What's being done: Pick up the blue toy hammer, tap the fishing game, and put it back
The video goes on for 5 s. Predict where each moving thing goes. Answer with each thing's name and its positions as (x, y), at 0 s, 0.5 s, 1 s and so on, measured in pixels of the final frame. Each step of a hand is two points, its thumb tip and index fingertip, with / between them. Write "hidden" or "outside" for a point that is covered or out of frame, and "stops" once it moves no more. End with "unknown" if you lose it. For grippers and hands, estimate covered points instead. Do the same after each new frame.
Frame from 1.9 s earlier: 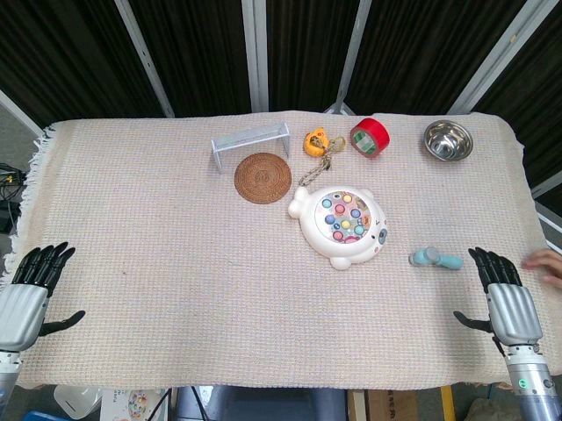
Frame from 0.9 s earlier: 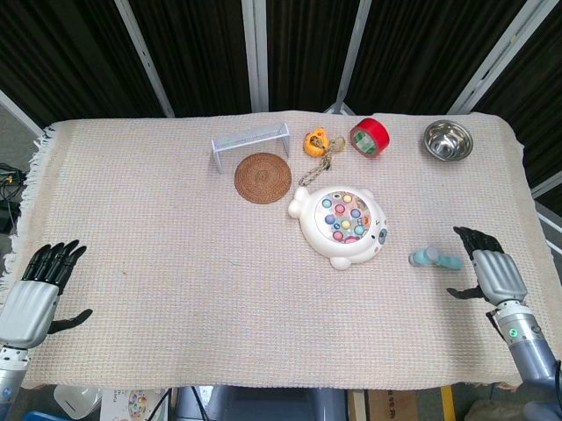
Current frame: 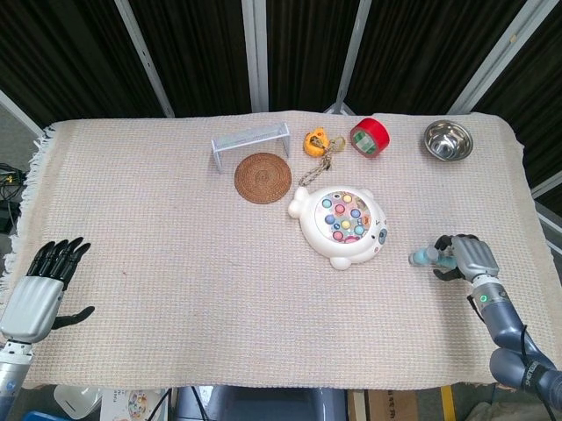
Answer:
blue toy hammer: (435, 259) (435, 259) (435, 259) (435, 258) (434, 257) (422, 249) (402, 239) (384, 228) (379, 227) stops
right robot hand: (434, 271)/(436, 247) (432, 268)/(435, 250) (429, 265)/(431, 249) (430, 263)/(433, 252) (429, 262)/(432, 251) (417, 254)/(420, 242) (400, 244)/(401, 231) (383, 233)/(381, 219) (378, 231)/(375, 217) stops

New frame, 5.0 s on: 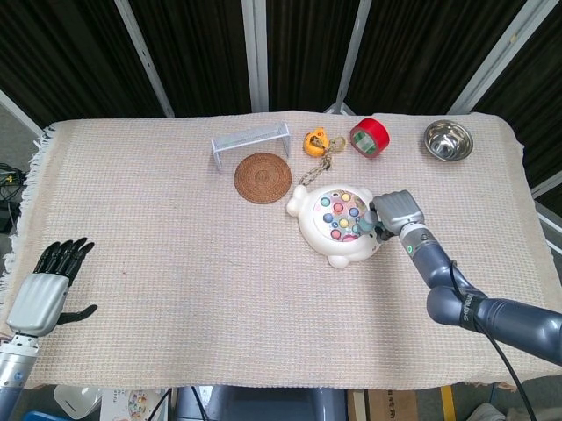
blue toy hammer: (378, 224) (369, 218) (360, 218) (363, 217) (386, 237) (404, 241) (415, 245) (419, 249) (422, 251) (423, 260) (425, 257)
right robot hand: (376, 228)/(373, 214) (369, 222)/(366, 207) (363, 223)/(357, 206) (365, 223)/(359, 206) (385, 243)/(382, 227) (401, 247)/(400, 231) (411, 250)/(411, 235) (416, 253)/(416, 238) (417, 256)/(418, 241) (421, 267)/(417, 247) (419, 262)/(416, 243)

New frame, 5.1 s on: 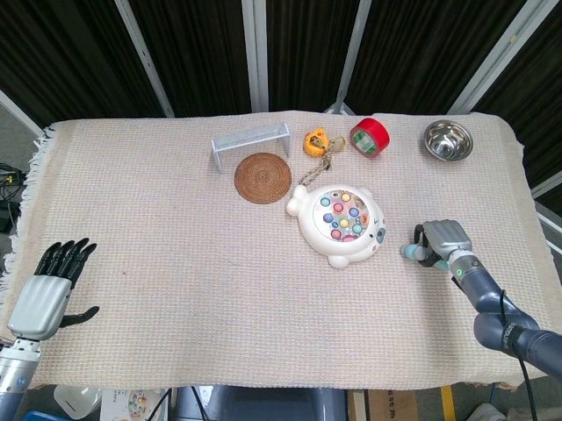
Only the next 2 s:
right robot hand: (419, 261)/(416, 242) (421, 257)/(418, 238) (421, 261)/(414, 227) (420, 268)/(411, 217) (435, 272)/(440, 210)

